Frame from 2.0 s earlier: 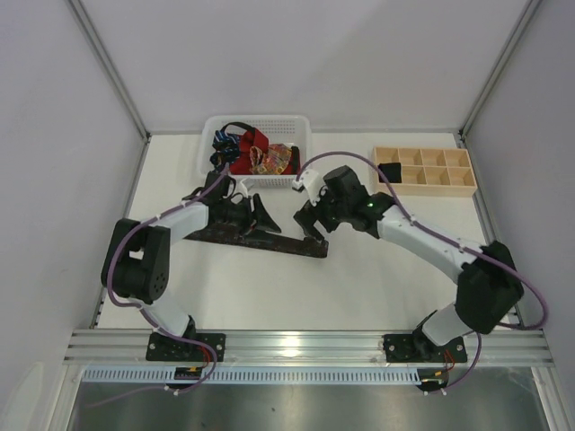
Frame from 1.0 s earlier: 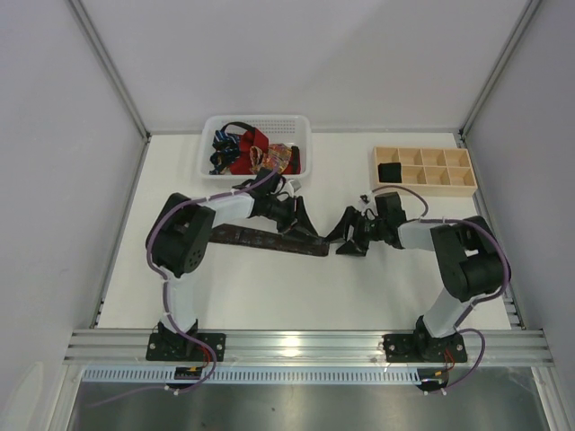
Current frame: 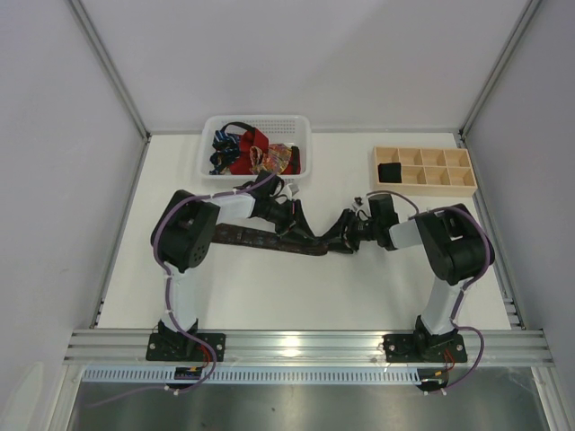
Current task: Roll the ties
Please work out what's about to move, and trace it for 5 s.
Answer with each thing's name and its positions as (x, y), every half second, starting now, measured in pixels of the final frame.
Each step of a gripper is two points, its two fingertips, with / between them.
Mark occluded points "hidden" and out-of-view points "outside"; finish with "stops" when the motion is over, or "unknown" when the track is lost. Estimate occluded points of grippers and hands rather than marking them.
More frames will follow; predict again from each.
dark patterned tie: (261, 240) (269, 244) (285, 256) (287, 259) (283, 258) (280, 256) (279, 255) (275, 254) (270, 252) (265, 251) (264, 251)
robot's left gripper: (308, 243)/(315, 239) (318, 250)/(324, 247) (339, 268)/(345, 266) (339, 275)/(343, 274) (331, 267)/(335, 266) (326, 262)/(328, 262) (330, 269)/(330, 269) (329, 270)/(330, 270) (306, 258)/(308, 257) (294, 257)/(295, 257) (295, 256)/(295, 256)
robot's right gripper: (318, 241)/(323, 247) (326, 246)/(329, 249) (346, 264)/(350, 267) (345, 272)/(350, 274) (340, 267)/(345, 269) (338, 265)/(343, 267) (336, 264)/(340, 267) (334, 264)/(339, 266) (326, 260)/(331, 261) (316, 258)/(321, 259) (301, 256)/(318, 261)

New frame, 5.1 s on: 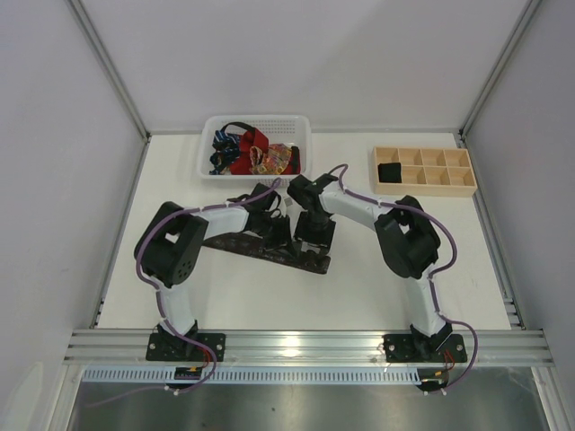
dark patterned tie: (263, 251) (262, 250) (262, 250) (261, 249) (258, 249) (257, 249) (265, 254) (286, 267) (286, 270) (281, 269) (276, 270)
robot's left gripper: (294, 256)/(295, 256) (292, 253)/(293, 252) (310, 247)/(311, 246) (315, 253)/(316, 253) (306, 255)/(307, 255) (303, 256)/(304, 256) (315, 262)/(316, 261) (342, 273)/(343, 272) (335, 282)/(336, 282) (326, 282)/(328, 281) (303, 274)/(304, 274)
robot's right gripper: (300, 256)/(318, 260) (293, 246)/(314, 253) (325, 245)/(348, 257) (322, 253)/(338, 267) (312, 256)/(325, 267) (308, 258)/(316, 265) (319, 261)/(324, 265) (346, 272)/(352, 274) (343, 275)/(350, 276) (335, 277)/(342, 278) (327, 277)/(339, 279)

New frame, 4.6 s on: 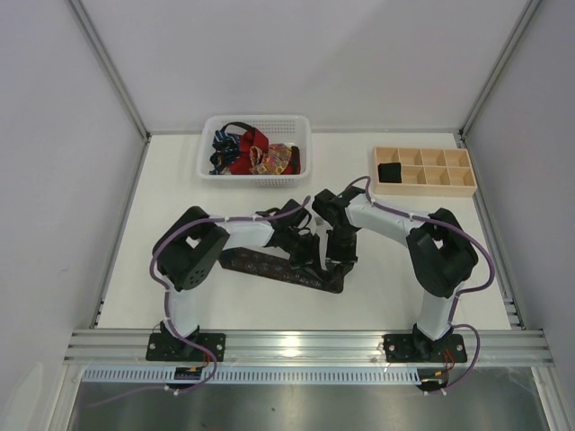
dark patterned tie: (280, 269) (276, 270) (272, 270) (268, 269) (268, 268) (270, 268) (285, 270) (306, 277) (302, 278) (295, 279) (290, 280)
robot's left gripper: (321, 279)/(323, 278) (296, 278)/(298, 278) (290, 275)/(291, 275) (297, 272)/(298, 272) (300, 271)/(301, 271) (300, 271)/(301, 270) (299, 270)/(300, 269) (288, 272)/(289, 271) (281, 266)/(282, 265) stops
robot's right gripper: (333, 278)/(341, 279) (324, 276)/(338, 278) (313, 269)/(329, 271) (311, 272)/(330, 275) (314, 274)/(329, 276) (324, 274)/(333, 275) (342, 273)/(350, 272) (361, 270)/(368, 267) (349, 270)/(364, 264) (339, 270)/(357, 264) (332, 270)/(350, 264)

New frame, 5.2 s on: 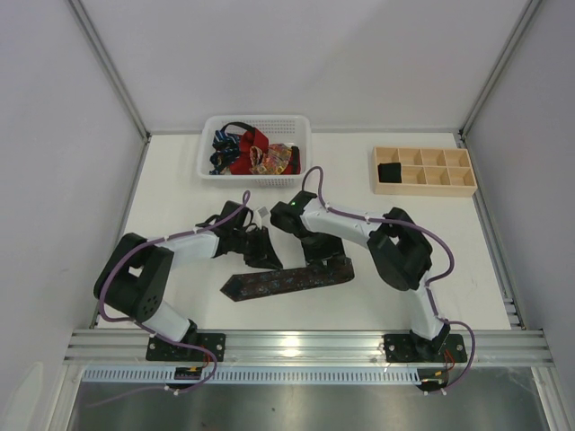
robot's left gripper: (280, 266)/(282, 266) (277, 270)/(279, 269) (275, 261)/(276, 261) (283, 239)/(284, 239) (315, 235)/(316, 234) (322, 255)/(323, 255) (322, 270)/(324, 270) (323, 273)/(324, 273) (307, 244)/(315, 246) (280, 261)/(283, 261) (271, 291)/(271, 291)
robot's right gripper: (326, 268)/(345, 262) (322, 282)/(341, 276) (308, 279)/(327, 276) (314, 264)/(333, 266) (352, 298)/(353, 299) (338, 313)/(338, 313) (334, 309)/(334, 309) (332, 289)/(332, 289) (342, 291)/(342, 291) (363, 255)/(366, 257) (353, 255)/(356, 256)

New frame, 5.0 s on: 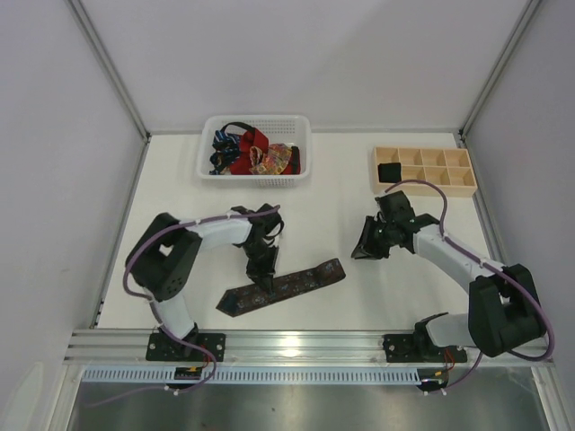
dark patterned tie: (281, 287) (281, 266) (279, 257) (279, 257) (279, 257) (277, 257) (275, 257) stops
robot's left gripper: (271, 291)/(271, 291) (266, 261)/(267, 261) (291, 241)/(297, 241) (323, 249)/(324, 249) (320, 253)/(320, 253) (312, 254)/(312, 254) (309, 254)/(310, 254) (307, 255)/(308, 255) (307, 253)/(308, 252) (308, 255)/(309, 255) (303, 256)/(304, 255)
robot's right gripper: (353, 255)/(356, 256) (347, 248)/(349, 249) (338, 241)/(356, 252) (338, 240)/(353, 252) (334, 246)/(344, 256) (324, 255)/(335, 264) (317, 255)/(326, 264) (317, 257)/(323, 263) (313, 250)/(325, 261) (314, 252)/(325, 262) (307, 254)/(317, 263)

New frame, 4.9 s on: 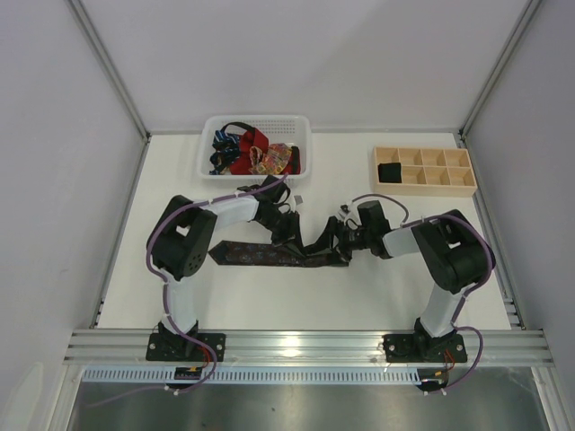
dark patterned tie: (271, 255) (273, 253) (286, 258) (300, 266) (305, 271) (304, 273) (300, 272) (295, 272) (291, 273) stops
robot's left gripper: (304, 256)/(305, 255) (297, 254)/(301, 253) (286, 242)/(291, 241) (293, 254)/(297, 253) (297, 261)/(302, 261) (297, 259)/(302, 258) (269, 263)/(273, 262) (262, 264)/(266, 263) (261, 256)/(265, 254) (265, 248)/(270, 246) (288, 240)/(293, 238)
robot's right gripper: (308, 253)/(318, 263) (309, 255)/(315, 259) (319, 260)/(326, 265) (339, 265)/(348, 269) (345, 266)/(355, 268) (343, 260)/(353, 259) (334, 261)/(344, 258) (317, 269)/(336, 261) (307, 259)/(329, 256) (319, 254)/(325, 255) (314, 264)/(319, 264)

